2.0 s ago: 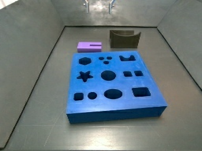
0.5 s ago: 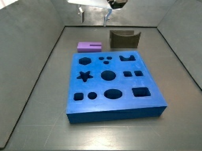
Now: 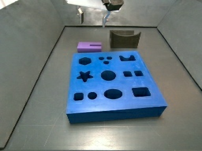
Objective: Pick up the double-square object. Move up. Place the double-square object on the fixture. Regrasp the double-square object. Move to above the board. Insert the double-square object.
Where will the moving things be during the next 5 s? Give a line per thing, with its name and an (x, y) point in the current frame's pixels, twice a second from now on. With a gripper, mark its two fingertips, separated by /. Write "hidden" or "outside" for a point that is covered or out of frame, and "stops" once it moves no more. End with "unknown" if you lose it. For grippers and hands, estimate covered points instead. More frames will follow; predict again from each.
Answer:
purple double-square block: (90, 47) (90, 47) (90, 47) (90, 47) (90, 47) (90, 47) (90, 48) (91, 48) (92, 48) (93, 43) (93, 31)
gripper: (103, 28)/(84, 24) (102, 31)/(84, 27) (102, 34)/(87, 28) (103, 39)/(90, 32) (102, 44)/(91, 36) (101, 51)/(92, 42) (96, 53)/(92, 47) (96, 52)/(93, 48) (98, 51)/(94, 47) (99, 48)/(96, 44) (99, 37)/(95, 33)

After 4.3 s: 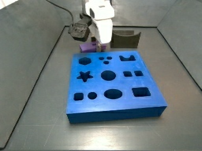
purple double-square block: (93, 47) (93, 36) (93, 25) (92, 13) (97, 4) hidden hidden hidden hidden (126, 0) (126, 9)
gripper: (99, 51)/(95, 47) (99, 42)/(96, 38) (100, 31)/(96, 28) (100, 17)/(96, 14) (103, 6)/(98, 4) outside outside outside (129, 2)/(120, 2) (131, 2)/(122, 2) (130, 12)/(121, 11)

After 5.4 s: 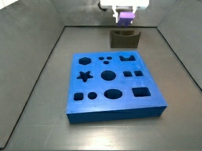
purple double-square block: (126, 19) (125, 31) (125, 34) stops
gripper: (129, 23)/(120, 23) (128, 36)/(121, 36) (135, 30)/(117, 30) (138, 18)/(118, 17) (141, 9)/(120, 8) (145, 2)/outside (144, 2)/outside (143, 1)/outside outside outside outside

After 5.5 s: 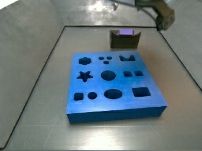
purple double-square block: (126, 34) (126, 34) (125, 33) (129, 27) (140, 9) hidden hidden hidden hidden hidden hidden
gripper: (137, 11)/(116, 11) (134, 23)/(115, 24) (133, 33)/(115, 33) (134, 26)/(126, 26) (147, 5)/(139, 5) outside outside stops

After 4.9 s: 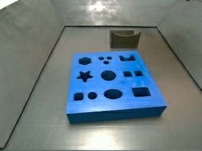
purple double-square block: hidden hidden hidden hidden hidden hidden hidden hidden (114, 1) (124, 5) (131, 20)
gripper: outside outside outside outside outside outside outside outside outside outside (140, 14)/(123, 15)

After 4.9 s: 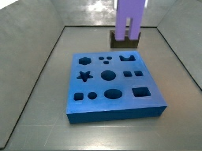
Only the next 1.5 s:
purple double-square block: (130, 17) (136, 34) (139, 50) (138, 55)
gripper: (139, 9)/(122, 10) (143, 30)/(128, 32) (146, 46)/(132, 47) (145, 52)/(131, 53)

